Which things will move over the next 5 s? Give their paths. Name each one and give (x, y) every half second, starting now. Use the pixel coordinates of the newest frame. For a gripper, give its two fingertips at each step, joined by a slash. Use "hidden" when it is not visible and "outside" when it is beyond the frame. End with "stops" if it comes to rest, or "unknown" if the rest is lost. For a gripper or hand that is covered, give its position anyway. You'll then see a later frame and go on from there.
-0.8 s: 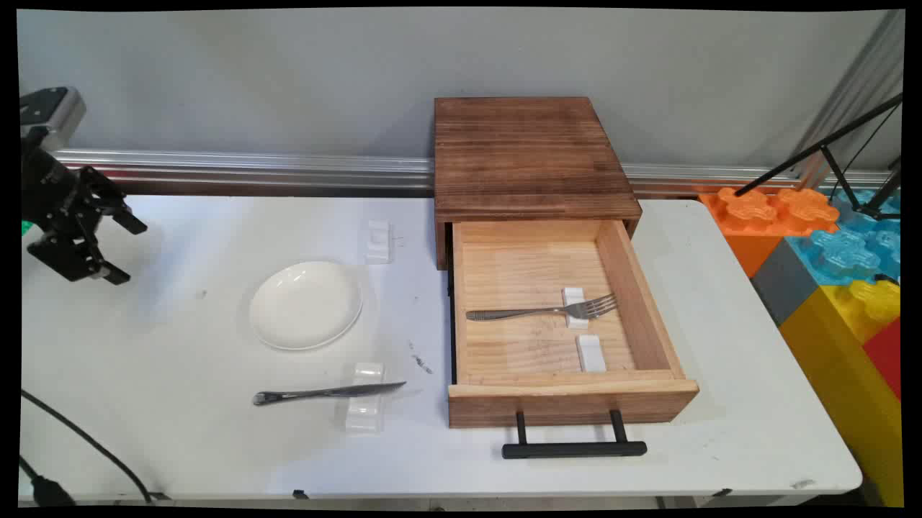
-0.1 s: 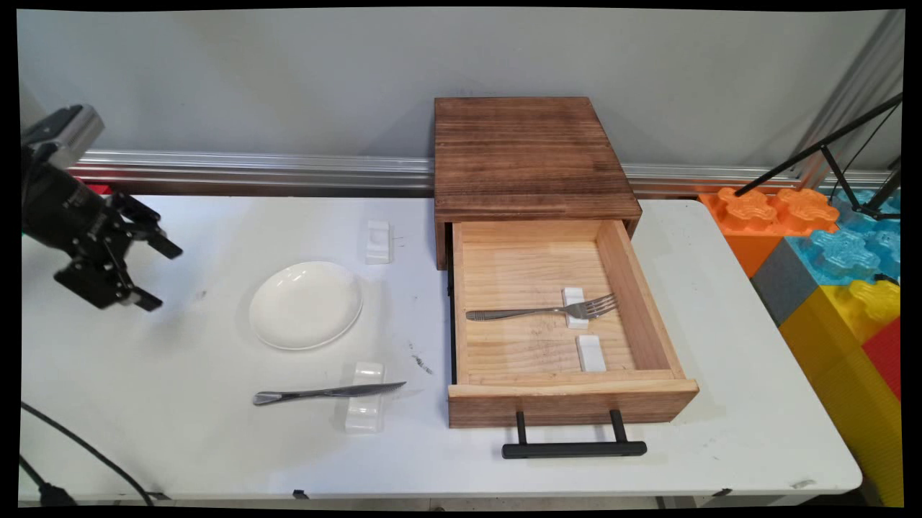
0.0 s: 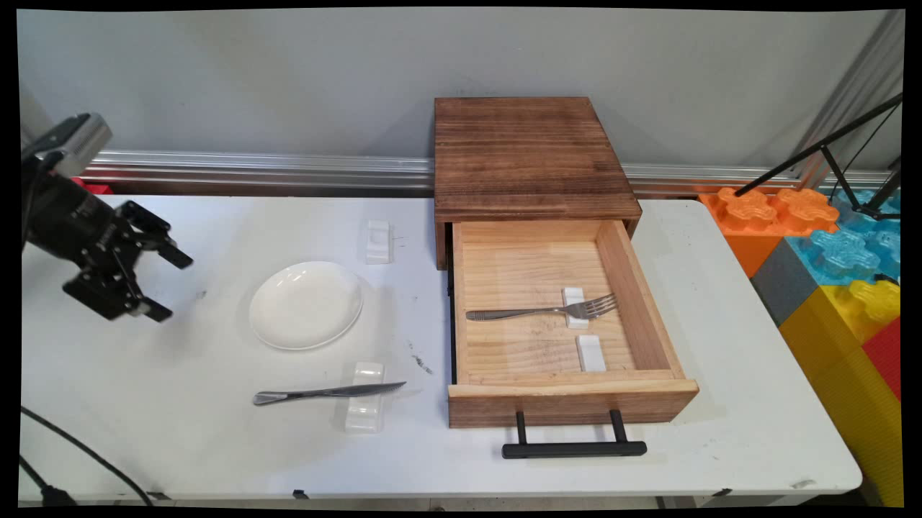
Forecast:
silver table knife: (329, 393) (329, 393) (329, 393) (329, 393) (329, 393) (329, 393) (329, 393) (328, 393) (326, 400) (320, 387) (317, 366)
black robot gripper: (189, 263)/(169, 315) (227, 299)/(206, 354) (265, 332)/(242, 390) (294, 348)/(273, 407) (314, 358)/(295, 417) (326, 364)/(307, 423) (332, 367)/(313, 424) (332, 375)/(319, 420) (328, 393)/(322, 410) (322, 382)/(316, 395) (318, 362)/(313, 375)

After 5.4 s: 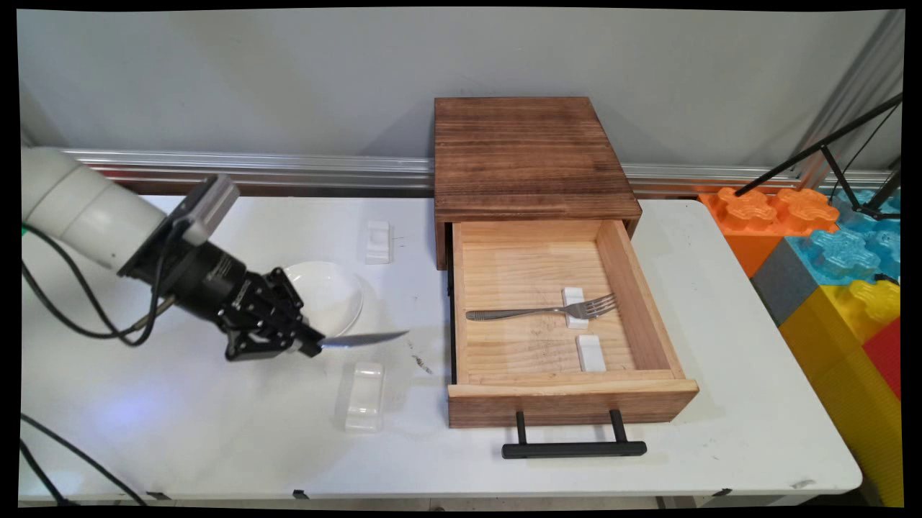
silver table knife: (321, 342) (359, 319) (416, 302) (475, 292) (509, 302) (536, 316) (563, 329) (561, 338) (558, 346) (555, 353) (552, 357)
black robot gripper: (323, 338)/(317, 353) (361, 315)/(356, 329) (417, 297)/(413, 312) (476, 289)/(472, 304) (510, 298)/(507, 312) (537, 312)/(535, 325) (565, 325)/(563, 338) (562, 333)/(561, 346) (559, 341)/(558, 354) (556, 345)/(556, 362) (553, 341)/(556, 368)

